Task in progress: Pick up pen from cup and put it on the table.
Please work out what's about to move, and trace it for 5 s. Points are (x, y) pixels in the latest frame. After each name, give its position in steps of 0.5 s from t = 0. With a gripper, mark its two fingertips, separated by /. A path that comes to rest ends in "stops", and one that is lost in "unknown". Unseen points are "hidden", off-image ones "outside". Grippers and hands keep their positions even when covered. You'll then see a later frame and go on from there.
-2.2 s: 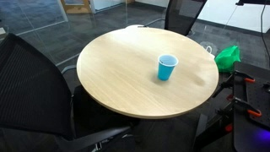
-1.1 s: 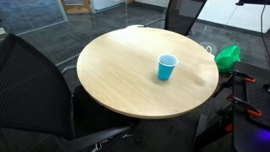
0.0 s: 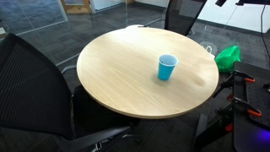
gripper: outside/(217, 3) (190, 20)/(204, 29) (185, 27)/(198, 37) (185, 29)/(198, 38) (180, 35)/(193, 45) (176, 45)/(183, 51) (168, 49)/(175, 54) (161, 56)/(165, 60) (159, 58)/(164, 62) (159, 59)/(163, 63) (161, 61)/(165, 64)

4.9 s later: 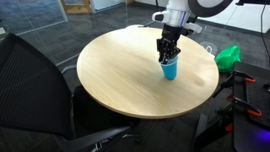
orange and black pen: hidden hidden hidden hidden (180, 62) (182, 51) (188, 38) (192, 29) (191, 23) (178, 30) (170, 38)
blue plastic cup: (169, 67) (171, 68) (172, 68) (173, 68) (176, 68) stops
gripper: (161, 61)/(164, 64) (164, 62)/(168, 65) (165, 64)/(167, 66) (167, 63)/(169, 64) (175, 56)/(176, 57) (180, 43)/(181, 45) (187, 27)/(189, 29) (193, 17)/(194, 18) (188, 11)/(189, 12) (173, 22)/(173, 23) (166, 31)/(165, 32)

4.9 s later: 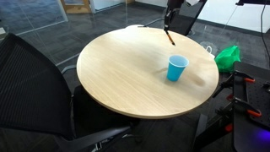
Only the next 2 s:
orange and black pen: (170, 38) (168, 41) (165, 45) (162, 50) (160, 52)
gripper: (166, 30)/(166, 31) (163, 36)/(162, 36) (161, 39)/(160, 39) (159, 43)/(158, 43) (159, 39)/(155, 42)

